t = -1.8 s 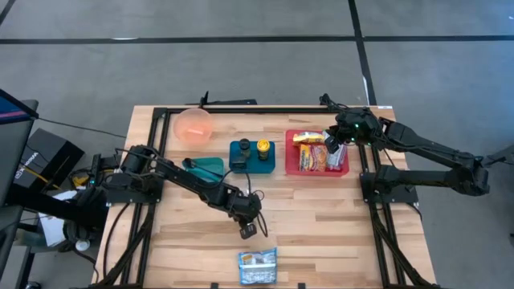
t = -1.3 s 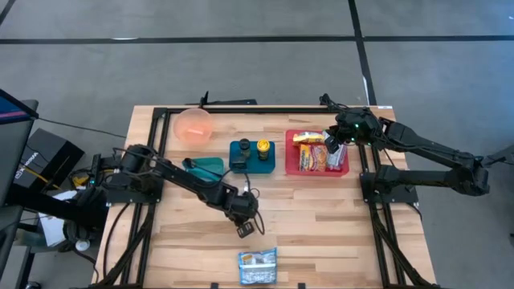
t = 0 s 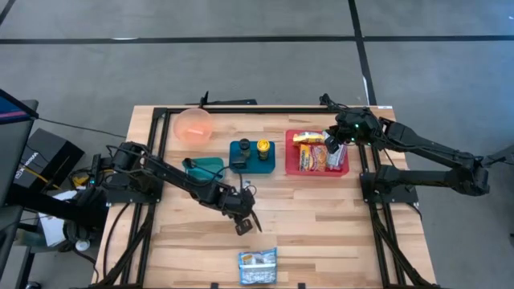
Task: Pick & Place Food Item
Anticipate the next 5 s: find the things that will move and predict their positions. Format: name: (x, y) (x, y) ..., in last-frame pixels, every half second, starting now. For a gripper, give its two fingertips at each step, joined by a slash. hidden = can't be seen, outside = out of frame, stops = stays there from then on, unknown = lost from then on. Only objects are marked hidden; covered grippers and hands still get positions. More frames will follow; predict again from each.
robot's left gripper: (248, 216)/(248, 216) (242, 218)/(242, 219) (235, 224)/(235, 224) (243, 201)/(243, 201) (247, 199)/(247, 199) (250, 202)/(250, 202) (243, 204)/(243, 204) (238, 203)/(238, 203) (236, 198)/(241, 202) stops

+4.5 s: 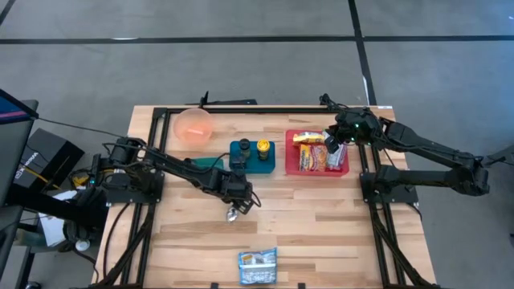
robot's left gripper: (235, 197)/(241, 201) (235, 198)/(240, 202) (235, 200)/(241, 204) (235, 202)/(241, 206) (233, 204)/(239, 208) (227, 204)/(231, 207) (224, 204)/(226, 207) stops

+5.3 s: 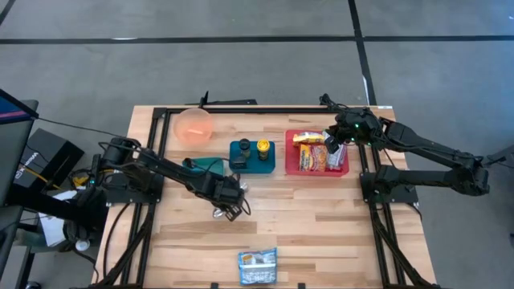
metal spoon: (230, 201) (223, 198) (210, 189) (199, 173) (195, 165) (197, 163) (197, 165) stops
robot's left gripper: (227, 203)/(228, 203) (224, 201)/(224, 201) (208, 192)/(208, 192) (196, 175)/(196, 175) (192, 165)/(192, 166) (195, 161)/(195, 162) (193, 164)/(193, 165) (194, 167)/(194, 168) stops

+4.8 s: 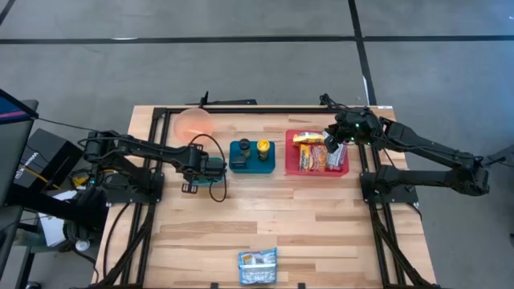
robot's left gripper: (194, 166)/(193, 170) (194, 165)/(193, 171) (194, 163)/(193, 172) (194, 164)/(193, 172) (201, 165)/(201, 174) (206, 180)/(208, 186) (238, 206)/(239, 210) (247, 235)/(245, 240) (245, 241)/(244, 246) (243, 246)/(244, 251) (236, 248)/(237, 252)

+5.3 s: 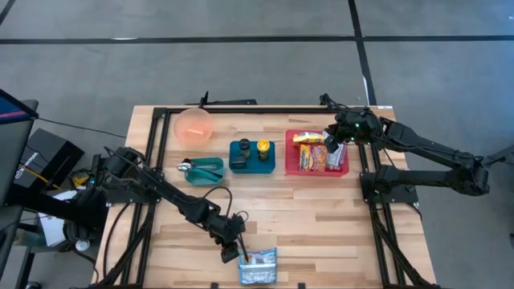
blue and silver snack bag: (258, 267) (258, 267) (258, 267) (259, 267) (259, 267) (259, 266) (259, 266) (260, 265) (260, 253) (260, 234) (261, 216)
robot's left gripper: (234, 248)/(237, 256) (236, 250)/(239, 259) (238, 253)/(240, 262) (240, 258)/(242, 266) (241, 259)/(242, 264) (243, 258)/(243, 260) (243, 258)/(243, 258) (244, 257)/(244, 257) (248, 254)/(248, 254) (255, 236)/(255, 236) (262, 217)/(262, 217)

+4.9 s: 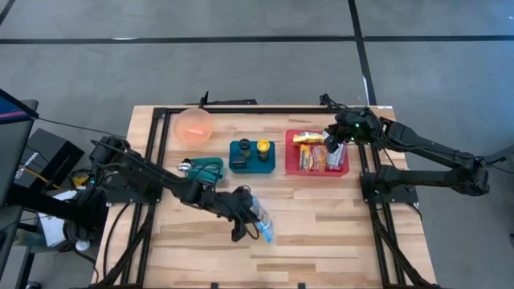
blue and silver snack bag: (259, 218) (267, 206) (275, 192) (279, 171) (280, 157) (281, 153) stops
robot's left gripper: (260, 220)/(260, 220) (268, 203)/(268, 203) (274, 189)/(274, 189) (277, 167)/(277, 167) (277, 149)/(277, 149) stops
robot's right gripper: (325, 129)/(328, 127) (325, 130)/(327, 127) (316, 140)/(318, 137) (311, 148)/(312, 144) (309, 155)/(310, 151) (302, 162)/(304, 157) (296, 160)/(299, 152) (290, 164)/(295, 151) (290, 162)/(294, 153) stops

